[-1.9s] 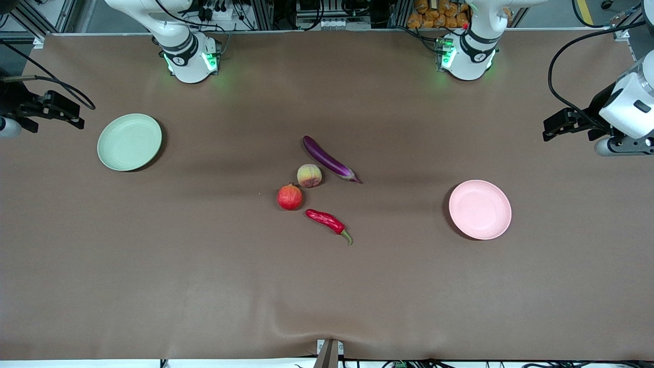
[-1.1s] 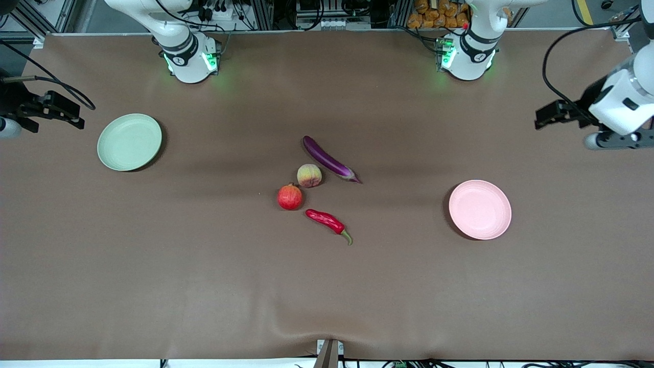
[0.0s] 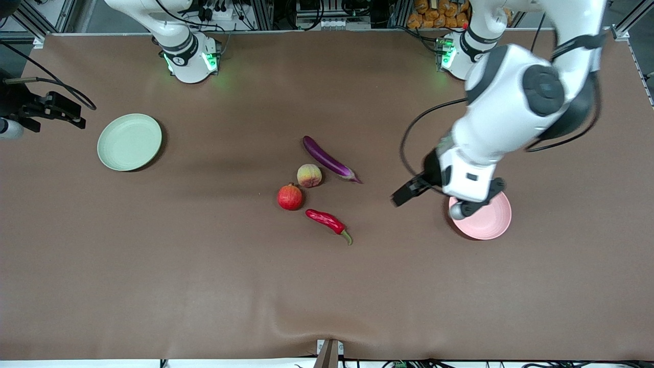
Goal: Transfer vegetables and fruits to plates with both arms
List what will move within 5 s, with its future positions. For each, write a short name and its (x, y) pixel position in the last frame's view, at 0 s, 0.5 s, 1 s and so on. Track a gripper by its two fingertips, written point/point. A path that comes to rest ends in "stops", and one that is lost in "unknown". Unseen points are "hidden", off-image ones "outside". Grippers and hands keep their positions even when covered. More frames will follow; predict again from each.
red chili pepper: (328, 222) (328, 222) (328, 222) (328, 222) (328, 222) (330, 217) (329, 223) (354, 232) (405, 234) (459, 218) (484, 206)
robot's left gripper: (397, 203)/(423, 185) (348, 229)/(365, 206) (322, 228)/(337, 206) (323, 225)/(333, 202) (328, 226)/(339, 204) (334, 225)/(340, 213) (336, 229)/(339, 221) (351, 241)/(354, 232) (410, 242)/(415, 232) (475, 229)/(480, 220) (503, 213)/(507, 204)
robot's right gripper: (42, 128)/(83, 125) (42, 128)/(83, 125) (43, 127)/(84, 124) (43, 127)/(84, 124) (43, 127)/(84, 124) (43, 127)/(84, 124) (43, 127)/(84, 124) (43, 127)/(84, 124) (52, 136)/(92, 133) (100, 172)/(136, 168) (165, 186)/(196, 192)

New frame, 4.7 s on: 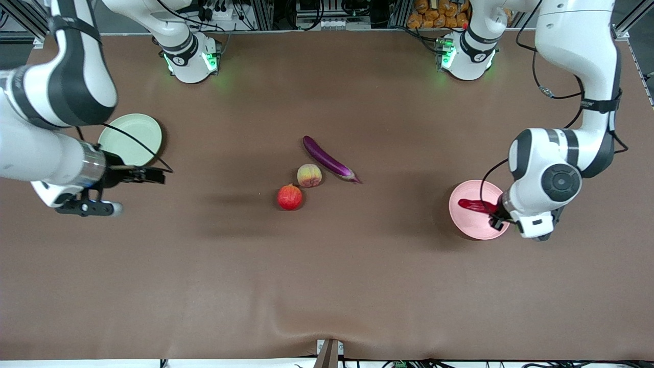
red pomegranate: (290, 197) (290, 197) (290, 197) (290, 197) (289, 198) (286, 200) (224, 194) (165, 171) (135, 158) (119, 151) (127, 149)
robot's left gripper: (493, 218)/(497, 209) (504, 211)/(507, 202) (493, 216)/(505, 194) (492, 219)/(510, 198) (476, 221)/(499, 205) (438, 228)/(462, 212) (430, 265)/(453, 248) (417, 271)/(437, 252) (395, 255)/(411, 232) (370, 210)/(382, 186) (344, 174)/(353, 150)
robot's right gripper: (130, 179)/(163, 180) (203, 193)/(231, 205) (251, 198)/(277, 207) (277, 195)/(303, 204) (276, 194)/(301, 201) (273, 195)/(293, 203) (215, 189)/(239, 197) (148, 171)/(174, 174) (122, 156)/(145, 156) (108, 151)/(127, 150) (117, 148)/(135, 147)

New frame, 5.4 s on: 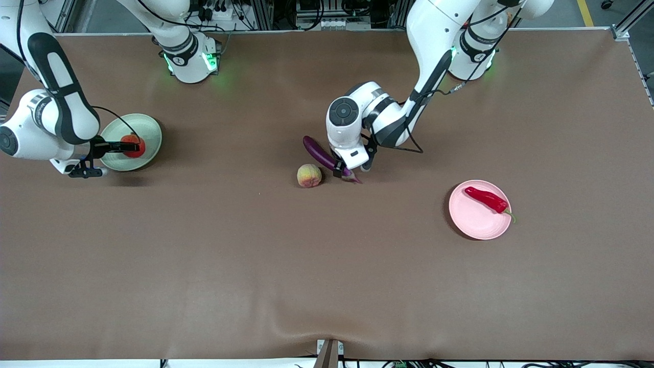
purple eggplant: (329, 159) (328, 159) (324, 160) (321, 158) (322, 158) (324, 159) (329, 156) (356, 168) (424, 191) (471, 196) (478, 203)
robot's left gripper: (340, 172)/(347, 149) (339, 172)/(347, 149) (336, 176)/(344, 153) (337, 177)/(344, 154) (340, 175)/(345, 160) (345, 174)/(347, 165) (351, 170)/(354, 161) (376, 181)/(379, 171) (449, 210)/(452, 199) (499, 214)/(505, 204) (496, 226)/(502, 218)
robot's right gripper: (116, 149)/(137, 148) (112, 161)/(134, 160) (154, 162)/(178, 169) (173, 160)/(196, 169) (185, 159)/(209, 169) (185, 159)/(209, 170) (191, 159)/(215, 170) (203, 159)/(226, 171) (235, 162)/(257, 176) (240, 164)/(261, 178) (242, 164)/(264, 179)

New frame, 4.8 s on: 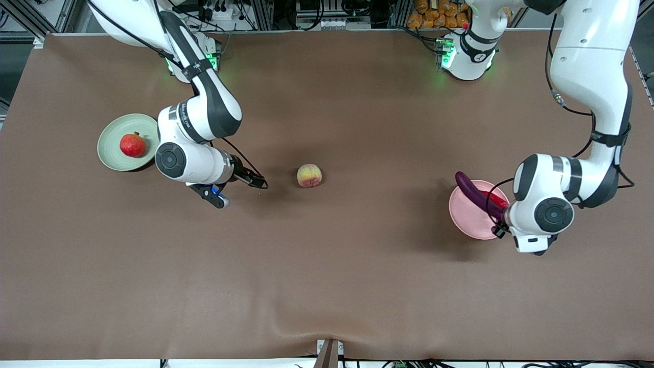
purple eggplant: (481, 200) (474, 206) (468, 206) (470, 207) stops
yellow-pink peach: (310, 176) (310, 176) (309, 176) (272, 174) (235, 172) (198, 171) (168, 158) (138, 144) (114, 133) (111, 135) (127, 122)
robot's left gripper: (499, 222)/(505, 213) (491, 229)/(497, 221) (485, 228)/(491, 220) (486, 227)/(494, 215) (499, 243)/(515, 219) (511, 243)/(537, 225) (508, 218)/(542, 206) (527, 177)/(566, 175) (533, 154)/(572, 153) (529, 133)/(568, 131) (534, 129)/(575, 126)
robot's right gripper: (240, 164)/(261, 179) (272, 167)/(291, 183) (301, 164)/(315, 184) (312, 166)/(323, 180) (290, 170)/(303, 183) (195, 158)/(214, 169) (128, 144)/(147, 150) (113, 126)/(128, 129) (107, 121)/(120, 123) (108, 123)/(121, 124) (97, 138)/(116, 137)

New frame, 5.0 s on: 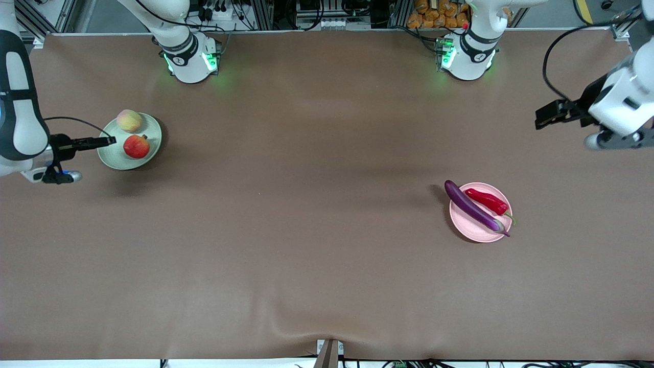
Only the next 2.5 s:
robot's left gripper: (537, 127)/(578, 124) (544, 120)/(587, 118) (548, 121)/(591, 119) (549, 121)/(592, 119) (550, 125)/(594, 124) (551, 128)/(595, 129)
robot's right gripper: (95, 140)/(115, 139) (87, 178)/(115, 168) (45, 191)/(85, 176) (42, 135)/(84, 127) (38, 125)/(77, 121) (30, 128)/(70, 124)

